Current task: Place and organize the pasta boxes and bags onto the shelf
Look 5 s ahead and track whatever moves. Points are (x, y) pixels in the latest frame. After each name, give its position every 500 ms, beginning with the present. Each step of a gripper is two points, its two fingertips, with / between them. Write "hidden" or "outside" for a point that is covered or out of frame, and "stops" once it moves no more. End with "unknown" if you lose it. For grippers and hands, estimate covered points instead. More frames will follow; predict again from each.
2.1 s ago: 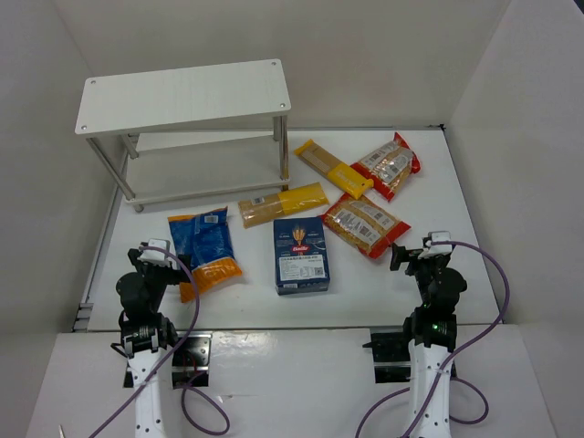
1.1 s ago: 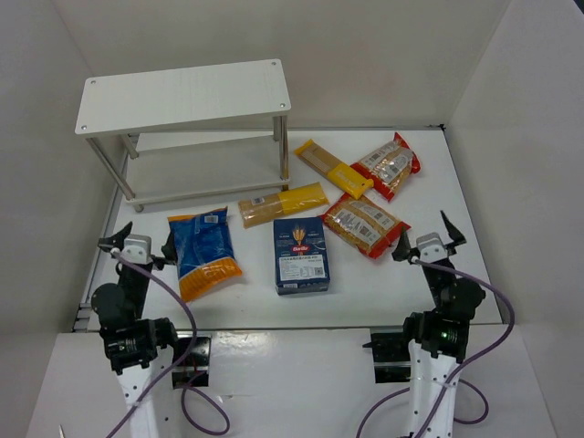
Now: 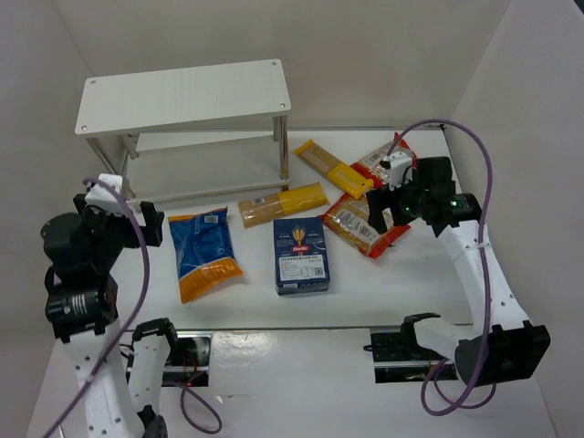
red and clear pasta bag: (365, 224) (365, 224) (365, 224) (364, 220) (360, 215) (331, 212) (282, 219) (249, 212) (228, 216) (223, 217) (223, 217)
robot's left gripper: (123, 205)/(163, 210) (137, 214)/(171, 216) (129, 213)/(165, 214) (123, 212)/(160, 213) (126, 211)/(164, 213) (142, 211)/(177, 219) (182, 207)/(204, 233) (197, 210)/(210, 243) (198, 203)/(211, 237) (204, 209)/(214, 244) (205, 209)/(216, 243)
robot's right gripper: (369, 222)/(396, 207) (356, 236)/(382, 218) (368, 243)/(390, 223) (375, 234)/(384, 225) (371, 228)/(374, 225) (349, 190)/(351, 186) (297, 204)/(298, 200) (254, 184)/(255, 180) (237, 208)/(237, 204) (233, 209)/(233, 205) (231, 209)/(230, 205)

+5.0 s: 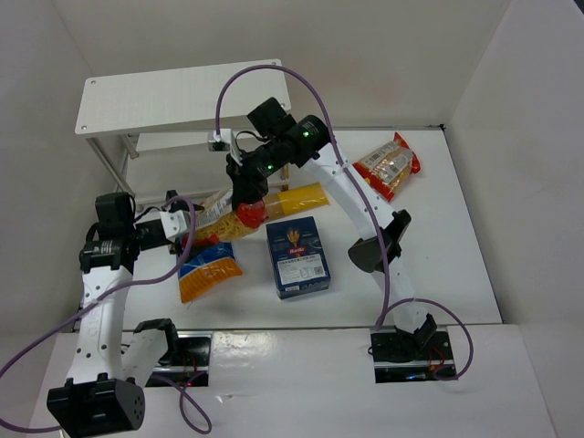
red and clear pasta bag: (223, 217) (225, 222) (229, 222) (238, 227) (244, 260) (244, 264) (244, 264) (248, 262) (256, 256) (232, 230) (198, 204)
blue Barilla pasta box: (298, 257) (298, 257) (298, 257) (298, 257) (298, 257) (298, 257) (298, 257) (302, 257) (312, 256) stops
robot's left gripper: (205, 209)/(216, 243) (210, 211)/(220, 244) (223, 225)/(224, 231) (227, 226)/(230, 234) (234, 228)/(234, 228) (229, 225)/(233, 259) (244, 250)/(242, 282) (246, 243)/(248, 274) (259, 252)/(259, 253) (237, 219)/(238, 220) (189, 201)/(190, 201)
robot's right gripper: (231, 209)/(230, 205) (227, 213)/(227, 209) (230, 215)/(231, 212) (228, 217)/(230, 201) (227, 200)/(235, 169) (329, 181)/(350, 163) (357, 203)/(382, 185) (361, 205)/(386, 189) (362, 211)/(387, 195) (370, 219)/(397, 201) (373, 225)/(400, 209)

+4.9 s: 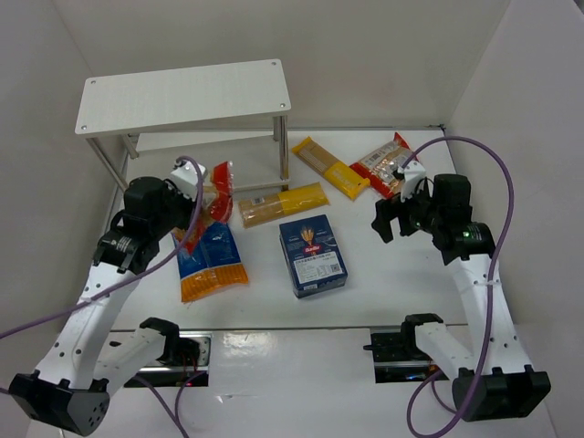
red and clear pasta bag: (203, 204) (181, 202) (176, 201) (164, 192) (159, 191) (154, 179) (158, 172) (159, 168) stops
robot's left gripper: (196, 201)/(197, 202) (162, 205)/(164, 205) (161, 202)/(162, 202) (158, 195)/(159, 195) (161, 191)/(162, 191) (152, 177)/(153, 177) (156, 171)/(157, 171) (155, 165)/(156, 164) (149, 161)/(157, 158) (137, 158)/(166, 149) (136, 167)/(168, 160)
robot's right gripper: (373, 224)/(401, 207) (376, 222)/(405, 207) (380, 220)/(411, 206) (384, 220)/(415, 207) (387, 219)/(418, 207) stops

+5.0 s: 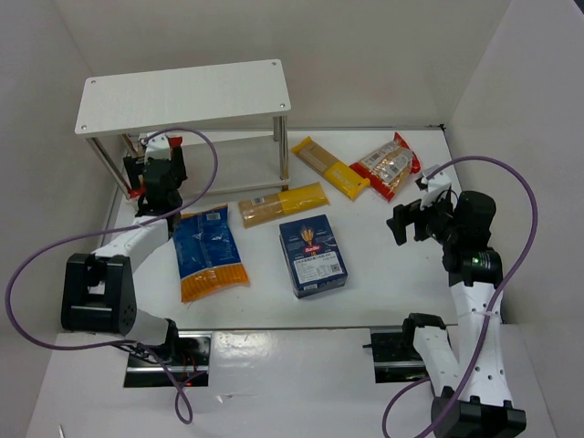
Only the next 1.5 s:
robot's left gripper: (136, 167)/(168, 160) (170, 184)/(202, 195) (172, 196)/(204, 214) (153, 212)/(186, 221)
robot's right gripper: (388, 220)/(419, 205) (387, 222)/(418, 205) (388, 223)/(419, 205) (400, 216)/(435, 207)

